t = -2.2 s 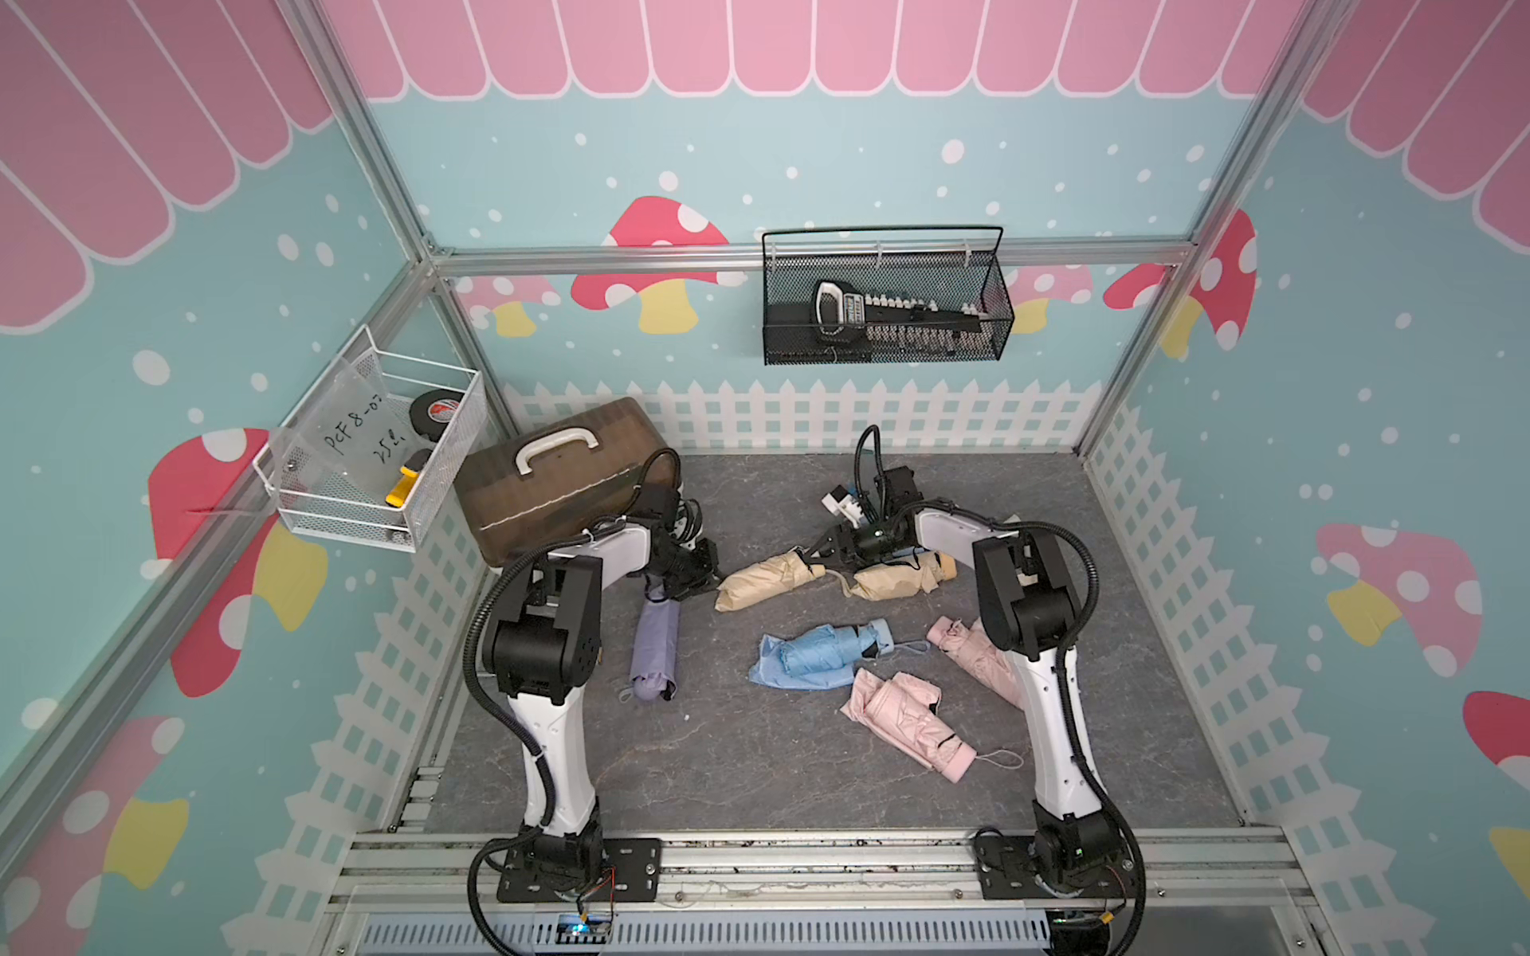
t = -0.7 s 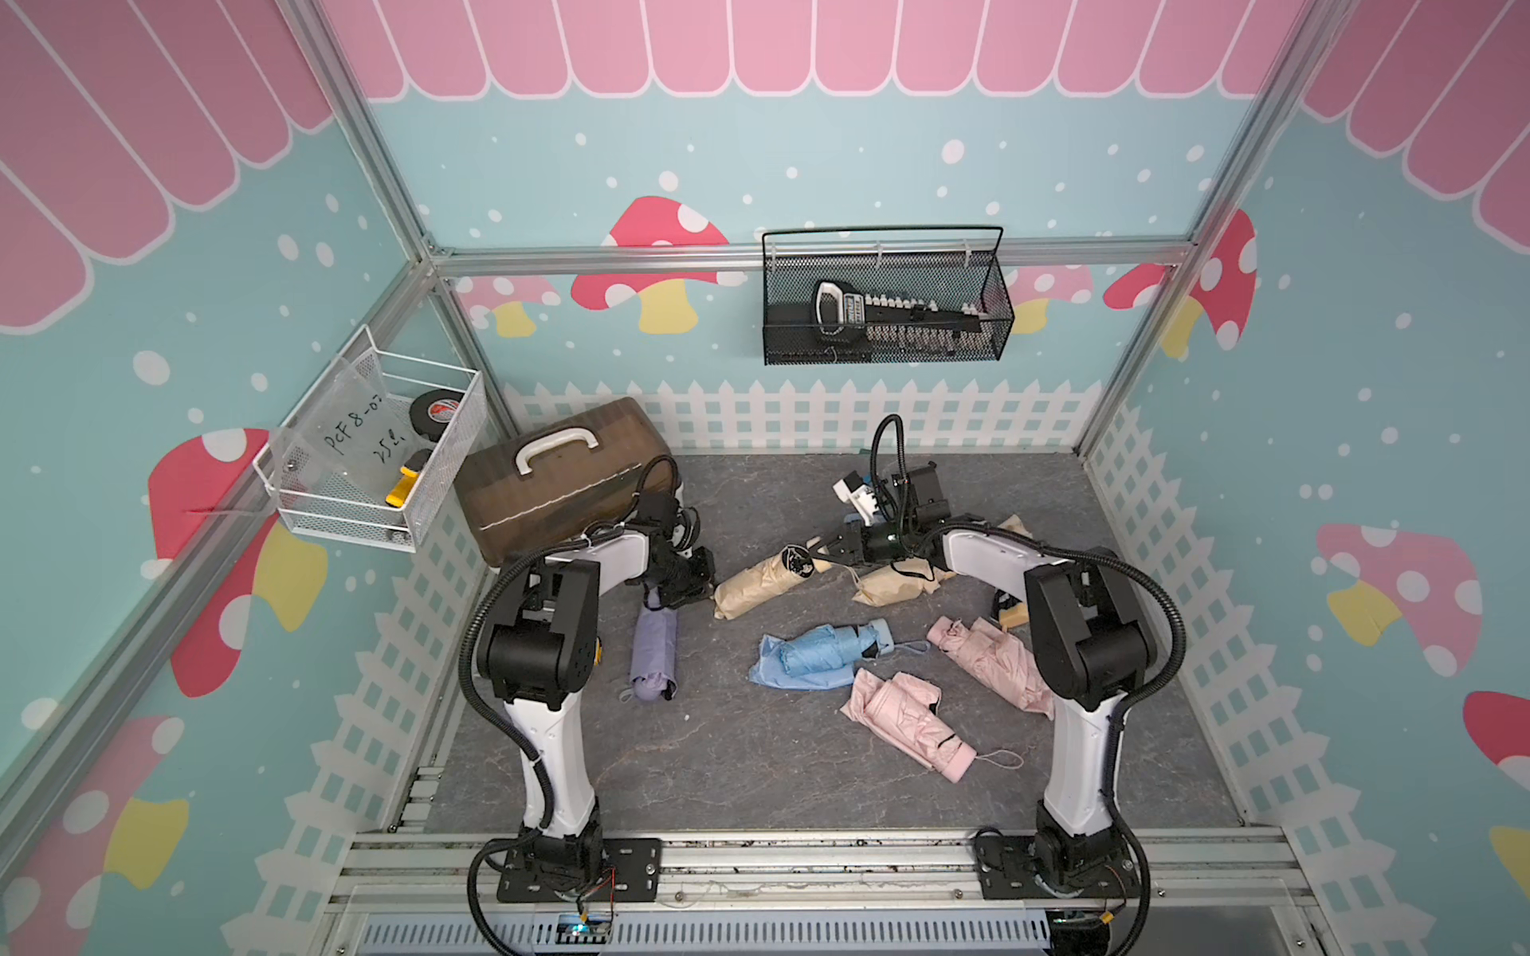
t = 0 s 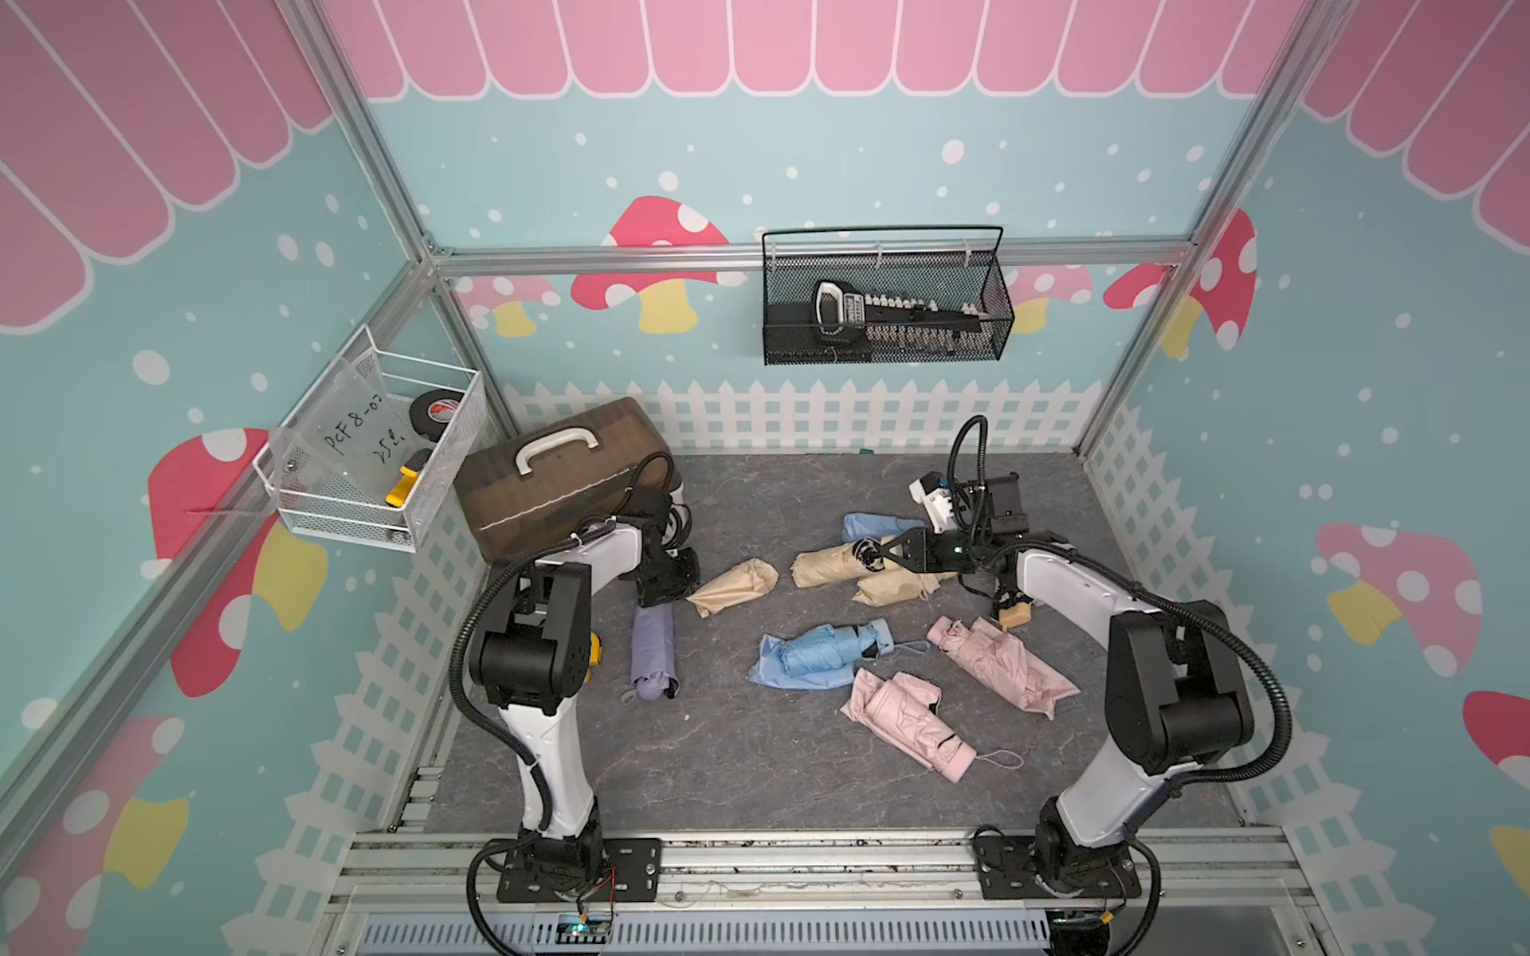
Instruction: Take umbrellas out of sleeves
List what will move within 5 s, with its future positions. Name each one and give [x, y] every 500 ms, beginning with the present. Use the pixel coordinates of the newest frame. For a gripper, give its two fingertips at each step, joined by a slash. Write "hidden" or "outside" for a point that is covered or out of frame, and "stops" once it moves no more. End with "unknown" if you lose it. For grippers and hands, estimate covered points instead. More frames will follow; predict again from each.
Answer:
beige umbrella with black cord: [834, 564] [816, 557] [806, 533] [796, 558] [789, 582] [793, 589] stops
beige sleeve: [734, 586] [732, 582] [734, 583] [753, 591] [767, 600] stops
robot's left gripper: [690, 594]/[692, 593] [692, 594]/[693, 593] [691, 594]/[693, 594] [727, 589]/[729, 588] [736, 589]/[738, 588] [745, 592]/[747, 592] [722, 586]/[751, 580] [728, 564]/[760, 557] [811, 544]/[840, 539] [811, 566]/[840, 560] [799, 562]/[828, 556]
robot's right gripper: [885, 551]/[892, 551] [882, 550]/[885, 554] [882, 527]/[883, 532] [878, 532]/[878, 537] [858, 568]/[859, 574] [833, 570]/[836, 576] [840, 558]/[868, 569] [887, 535]/[931, 539] [919, 549]/[962, 564] [917, 564]/[959, 574] [896, 592]/[928, 555]

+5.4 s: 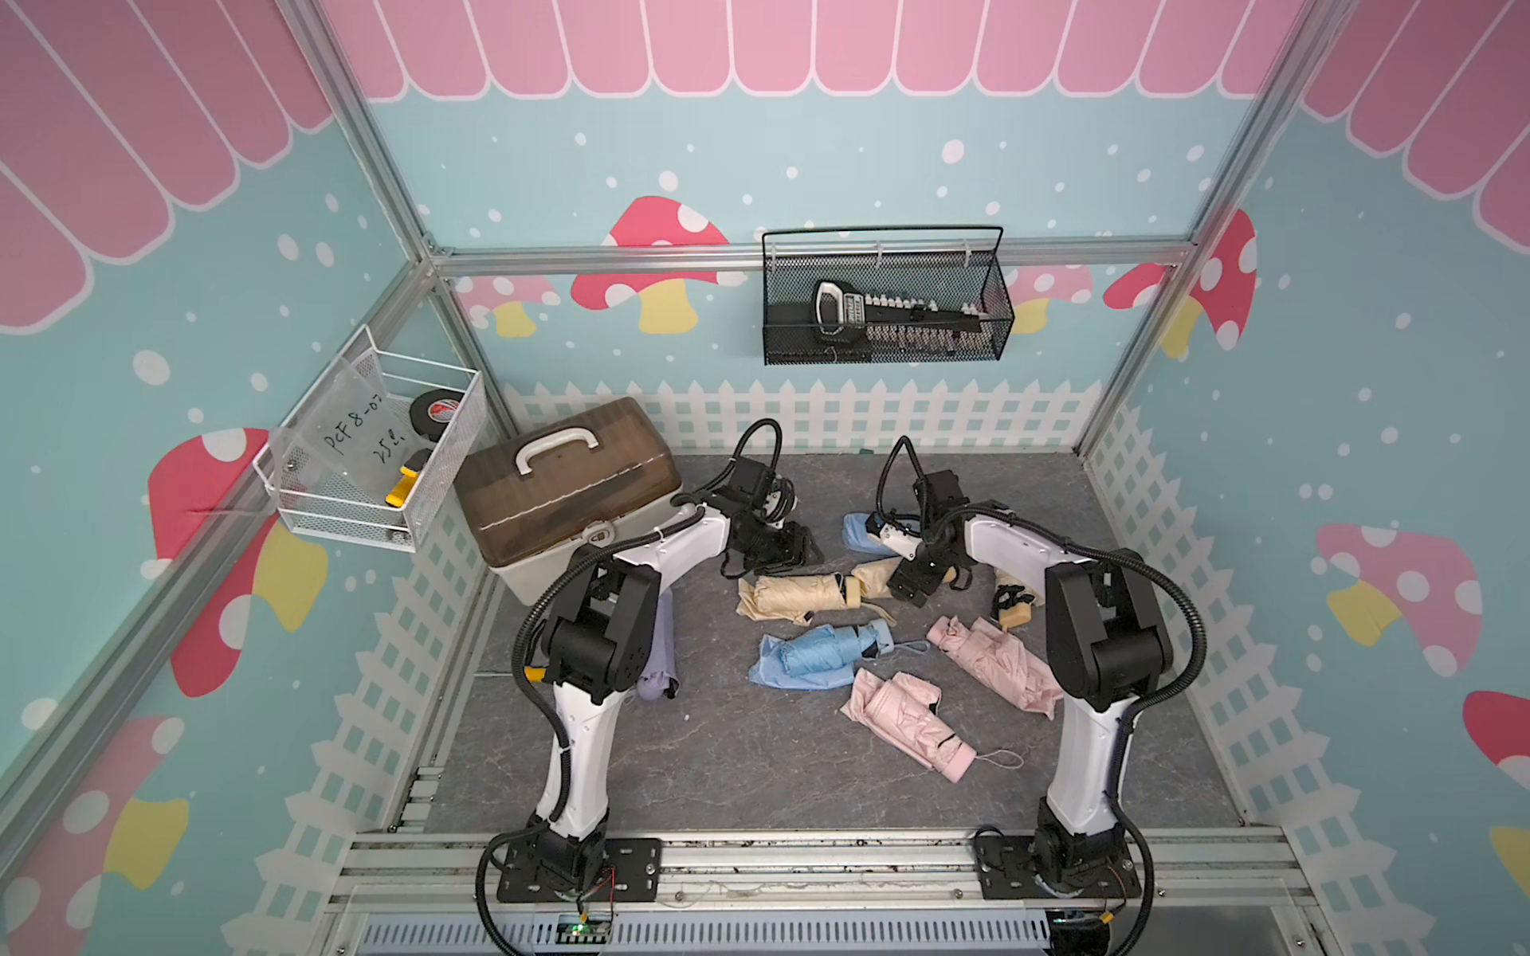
beige umbrella with tan handle: [901, 576] [895, 578] [888, 580] [890, 576] [886, 568] [879, 566] [873, 569] [867, 573] [863, 552] [855, 526] [847, 519]
beige sleeve: [892, 578] [884, 576] [877, 574] [878, 569] [874, 559] [867, 557] [862, 561] [857, 566] [852, 547] [843, 523] [835, 517]
robot's left gripper: [793, 567]/[822, 561] [790, 587]/[818, 583] [777, 586]/[805, 580] [777, 576]/[804, 570] [785, 557]/[811, 551] [811, 546]/[833, 545] [825, 543]/[841, 548] [845, 565]/[855, 568] [850, 559]/[853, 559] [820, 517]/[822, 515] [820, 515]/[822, 513]
robot's right gripper: [896, 595]/[921, 556] [883, 586]/[903, 563] [875, 597]/[893, 576] [881, 595]/[891, 581] [880, 573]/[890, 561] [862, 585]/[869, 573] [857, 585]/[861, 573] [857, 589]/[861, 577] [853, 584]/[866, 558] [898, 520]/[927, 510] [900, 512]/[913, 521]

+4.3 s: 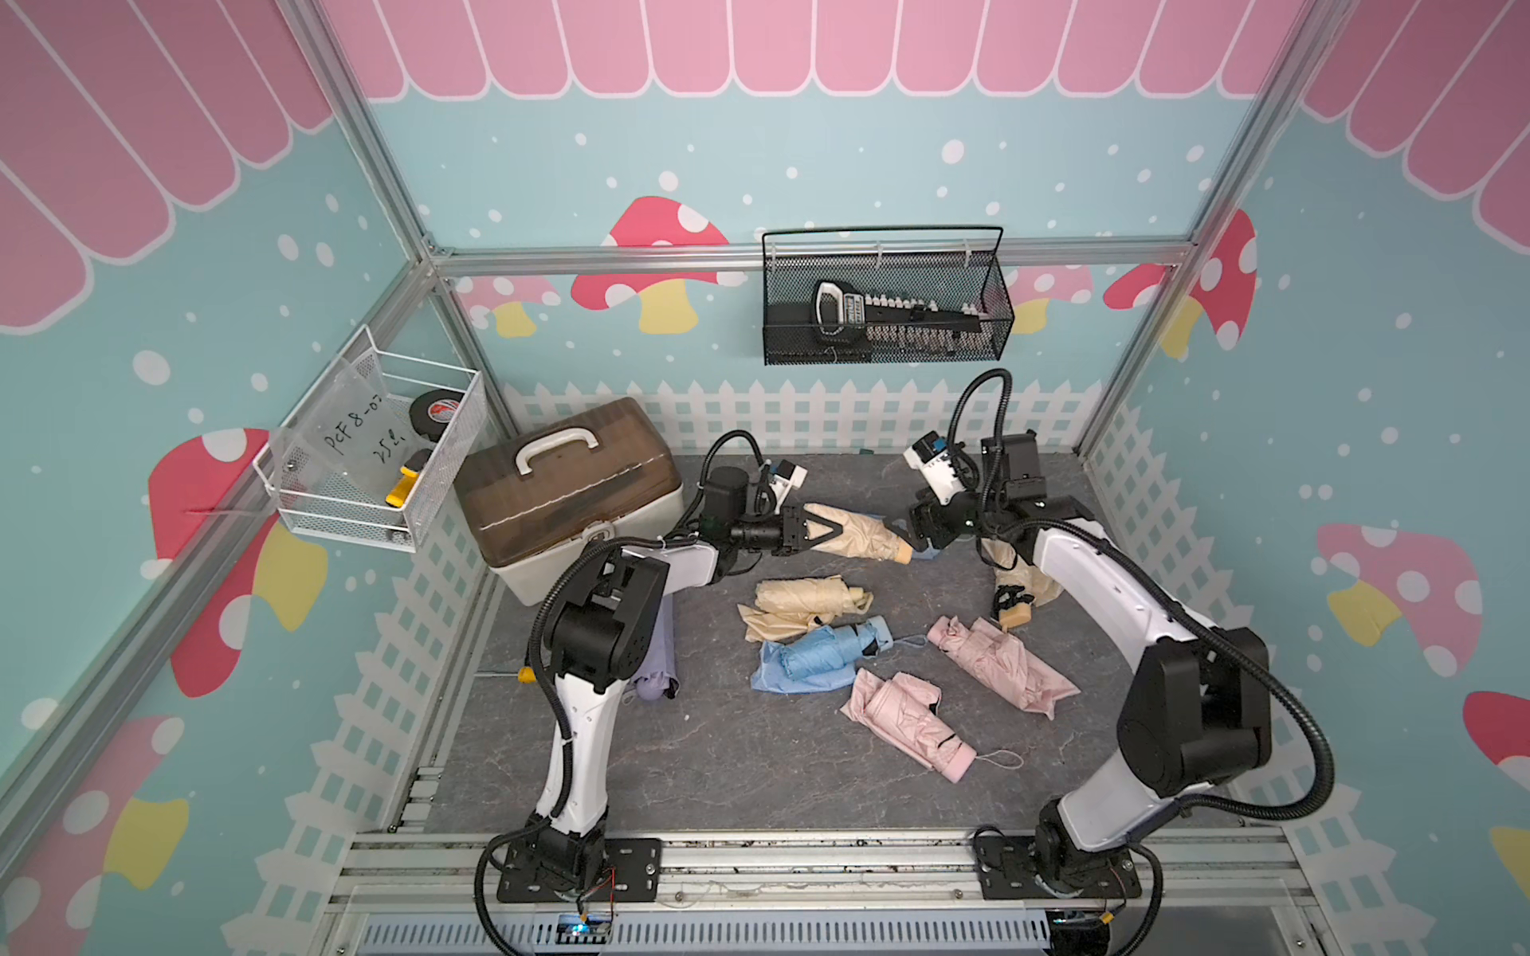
beige umbrella with tan handle: [861, 535] [848, 517] [846, 521] [846, 523] [846, 523] [843, 529] [839, 535] [837, 543] stops
beige sleeve: [849, 533] [836, 515] [834, 519] [834, 521] [834, 521] [831, 527] [827, 533] [822, 543] stops
robot's left gripper: [837, 533]/[840, 531] [821, 519]/[823, 516] [819, 526]/[821, 523] [819, 522]/[821, 520] [820, 523]/[822, 520] [810, 536]/[821, 523] [779, 530]/[796, 520] [781, 526]/[782, 526] [752, 548]/[754, 548] [756, 531]/[776, 521] [768, 543]/[787, 532]
robot's right gripper: [886, 522]/[916, 500] [896, 526]/[914, 531] [899, 503]/[906, 511] [892, 510]/[897, 518] [881, 524]/[883, 528] [879, 535]/[881, 539] [879, 533]/[880, 537] [870, 537]/[873, 541] [864, 550]/[870, 553] stops

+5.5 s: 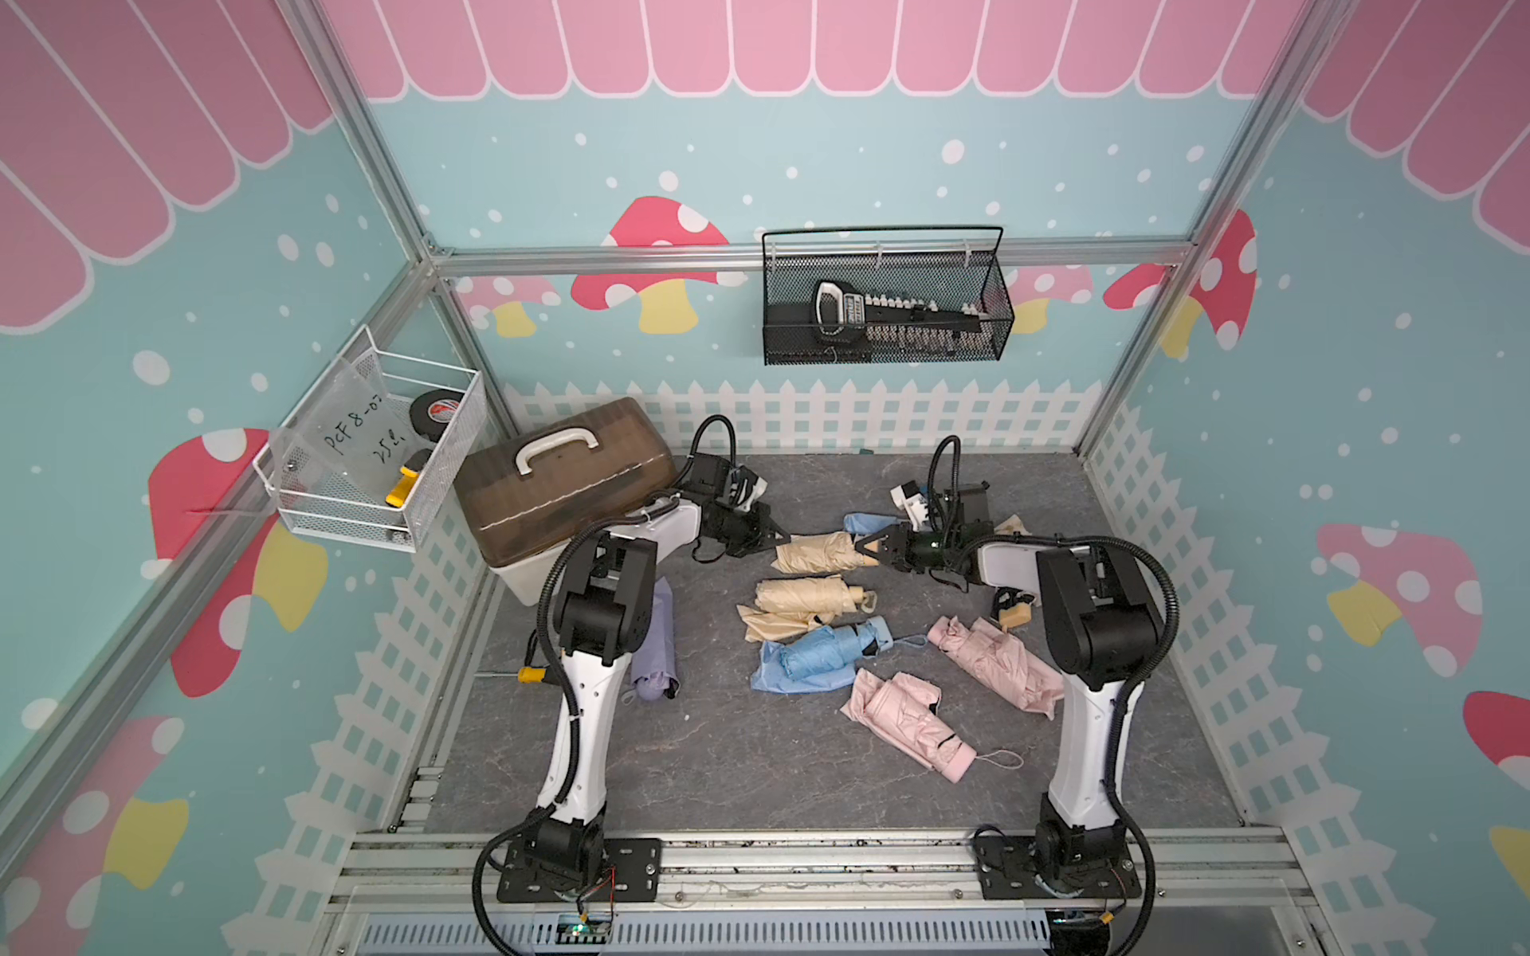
beige umbrella with tan handle: [832, 552] [855, 554] [894, 557] [851, 528] [827, 554] stops
robot's left gripper: [788, 542]/[789, 541] [767, 554]/[769, 554] [750, 556]/[752, 555] [750, 555]/[752, 555] [757, 558]/[759, 557] [748, 555]/[768, 553] [740, 546]/[770, 541] [745, 544]/[779, 537] [760, 576]/[795, 569] stops
robot's right gripper: [856, 546]/[861, 550] [858, 553]/[864, 556] [917, 553]/[923, 557] [884, 523]/[888, 526] [853, 548]/[856, 552] [853, 546]/[866, 555] [879, 514]/[912, 514] [896, 526]/[933, 509] [895, 545]/[926, 520] [892, 551]/[921, 525] [892, 545]/[909, 531]

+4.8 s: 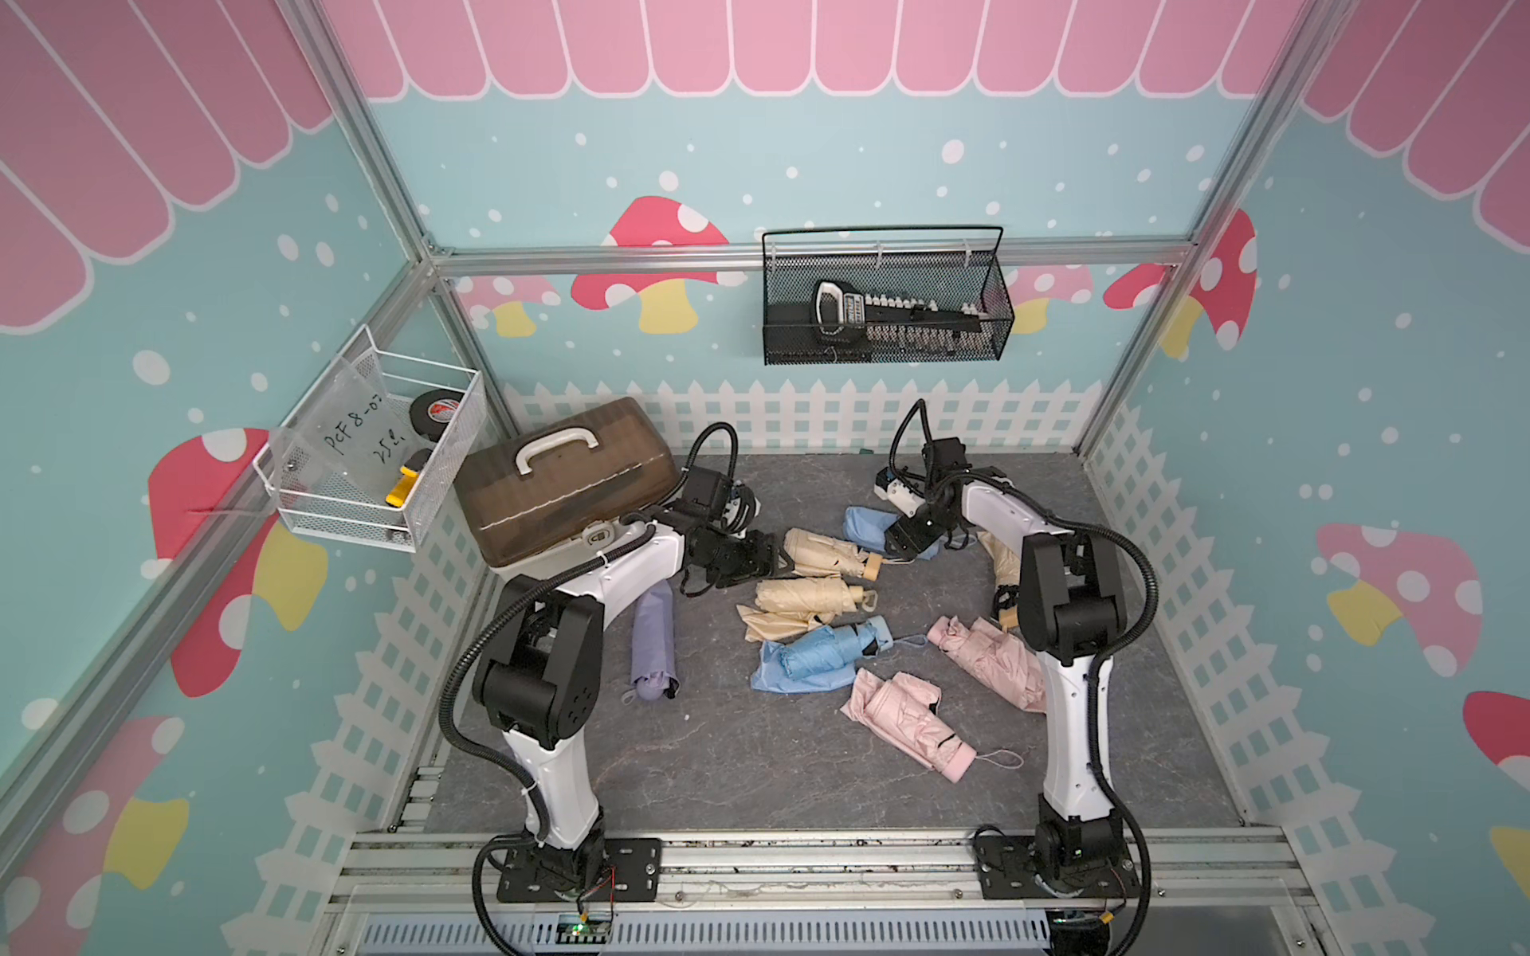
blue umbrella: [892, 535] [894, 528] [899, 543] [893, 538] [885, 535] [868, 539] [844, 547] [842, 549] [838, 521] [837, 503] [838, 500]
blue sleeve: [889, 533] [889, 526] [894, 540] [888, 536] [880, 533] [863, 537] [839, 545] [839, 547] [834, 519] [832, 503] [833, 500]
robot's left gripper: [757, 576]/[792, 568] [754, 578]/[788, 568] [765, 564]/[795, 552] [786, 546]/[813, 531] [808, 548]/[833, 531] [809, 536]/[836, 512] [821, 531]/[843, 509] [827, 525]/[831, 520] [812, 506]/[814, 499] [812, 481]/[813, 474] [815, 483]/[816, 476]
robot's right gripper: [888, 550]/[915, 527] [892, 542]/[906, 530] [900, 555]/[913, 544] [901, 544]/[911, 536] [890, 543]/[897, 538] [877, 536]/[882, 532] [855, 549]/[859, 545] [852, 549]/[864, 537] [891, 508]/[900, 520] [893, 506]/[894, 522] [890, 497]/[888, 509]

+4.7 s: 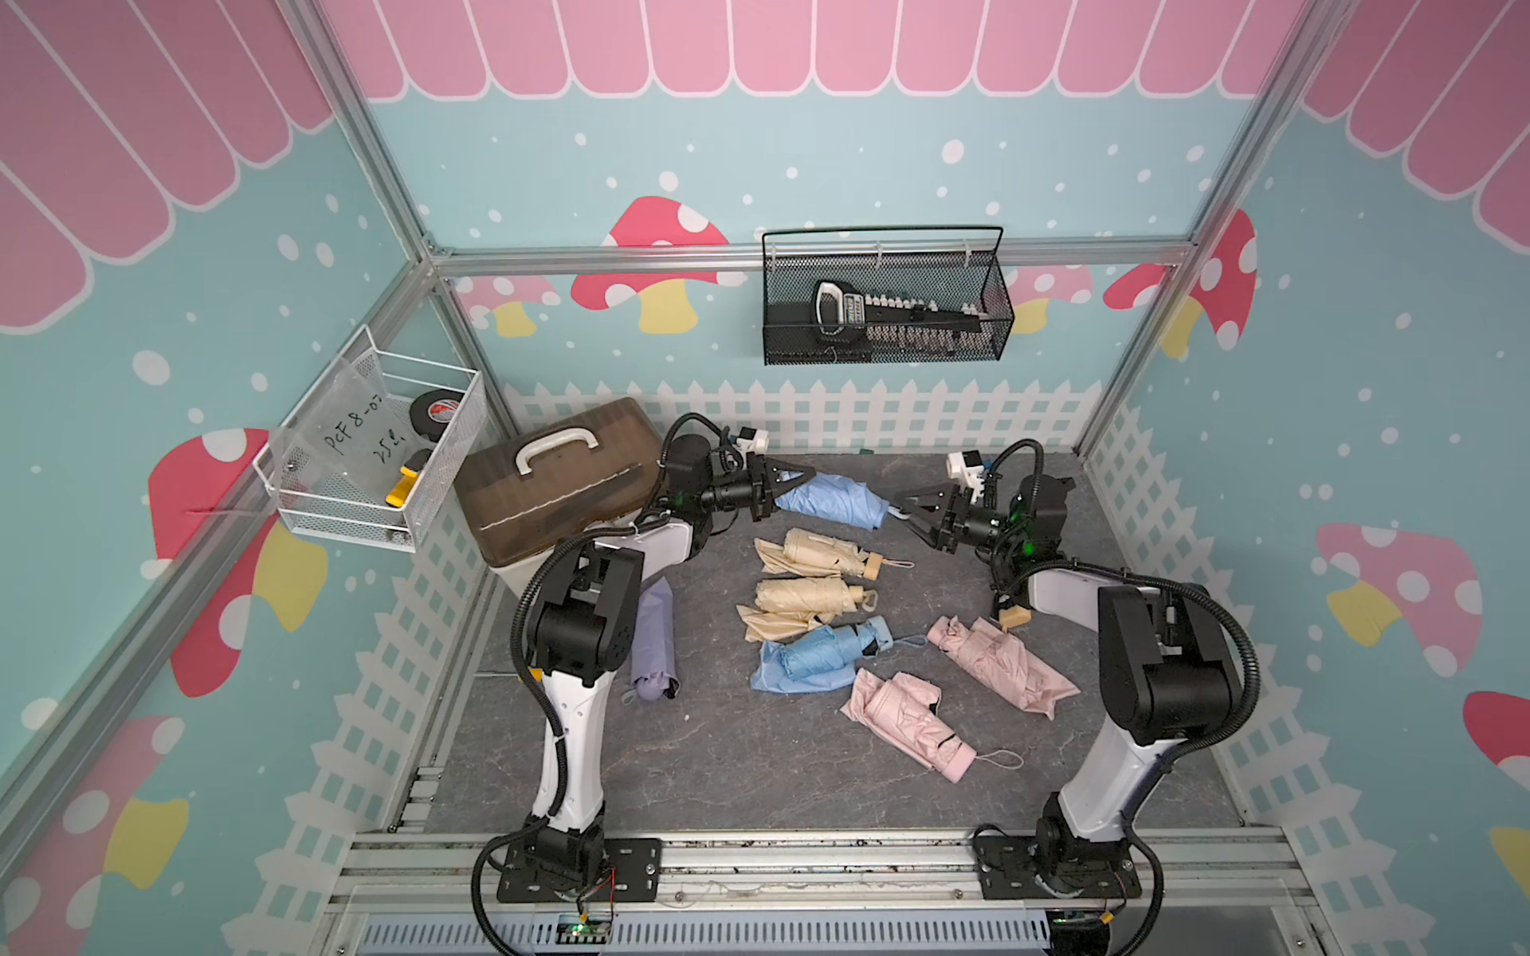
blue sleeve: [832, 500] [833, 501] [834, 503] [832, 507] [832, 507] [834, 509] [825, 509] [822, 511] [816, 512] [798, 514] [765, 504]
robot's left gripper: [812, 483]/[813, 476] [817, 484]/[818, 477] [817, 484]/[818, 477] [816, 488]/[817, 481] [816, 488]/[817, 482] [819, 489]/[820, 483] [796, 506]/[810, 484] [777, 506]/[793, 487] [778, 497]/[779, 496] [754, 508]/[756, 507] [723, 506]/[724, 505]
robot's right gripper: [897, 496]/[895, 511] [883, 502]/[882, 513] [881, 503]/[878, 517] [881, 514]/[879, 528] [879, 514]/[877, 525] [870, 515]/[868, 524] [865, 512]/[863, 519] [864, 516]/[862, 524] [862, 518]/[861, 525] [862, 520]/[862, 527] [890, 505]/[889, 512]

